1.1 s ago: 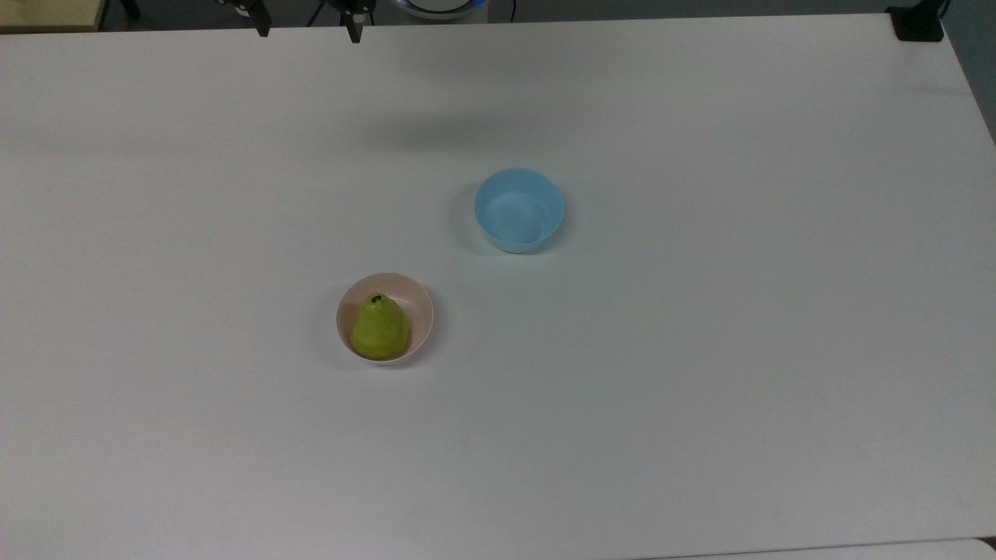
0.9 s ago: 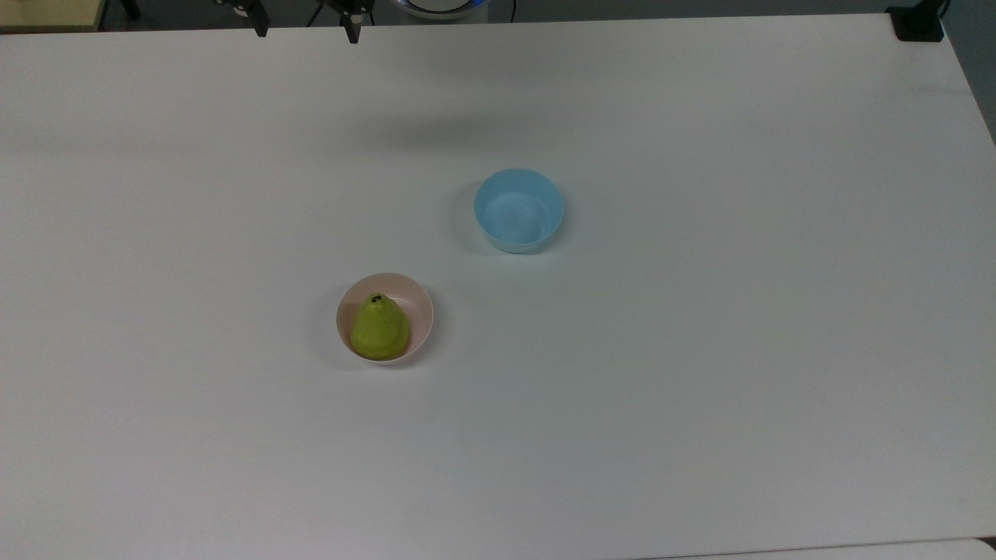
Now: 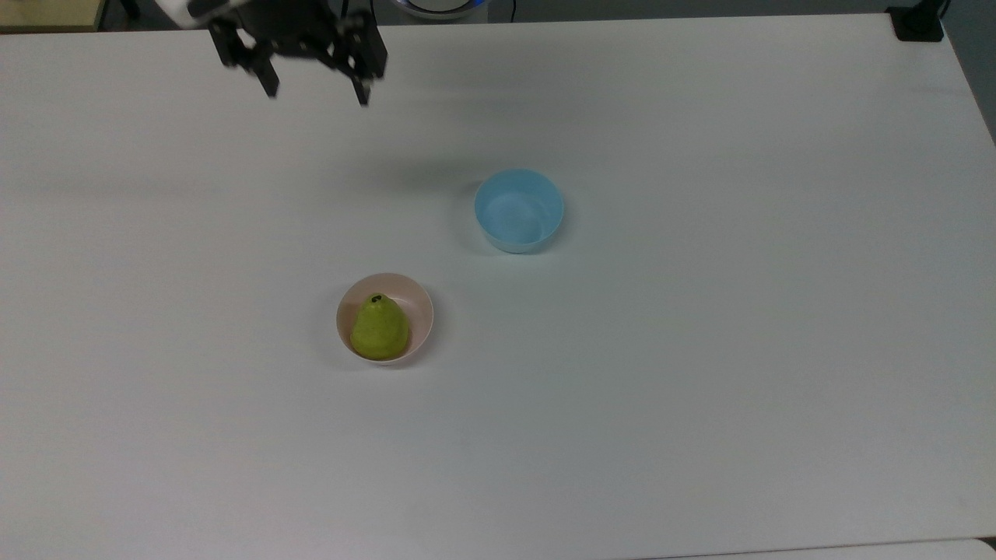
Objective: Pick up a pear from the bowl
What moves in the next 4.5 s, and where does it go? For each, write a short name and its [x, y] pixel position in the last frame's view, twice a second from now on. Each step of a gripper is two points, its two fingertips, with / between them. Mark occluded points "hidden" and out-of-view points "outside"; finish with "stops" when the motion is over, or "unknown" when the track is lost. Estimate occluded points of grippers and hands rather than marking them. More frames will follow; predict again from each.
green pear: [380, 328] [380, 328] [380, 328] [383, 328] [384, 328] [360, 267] [317, 210] [308, 207] stops
gripper: [282, 98]/[364, 105] [329, 254]/[407, 263] [332, 315]/[404, 325] [355, 329]/[415, 335] [360, 332]/[408, 337] [333, 271]/[385, 274] [284, 209]/[331, 205] [283, 221]/[327, 217] [265, 206]/[334, 199] [264, 80]/[344, 82]

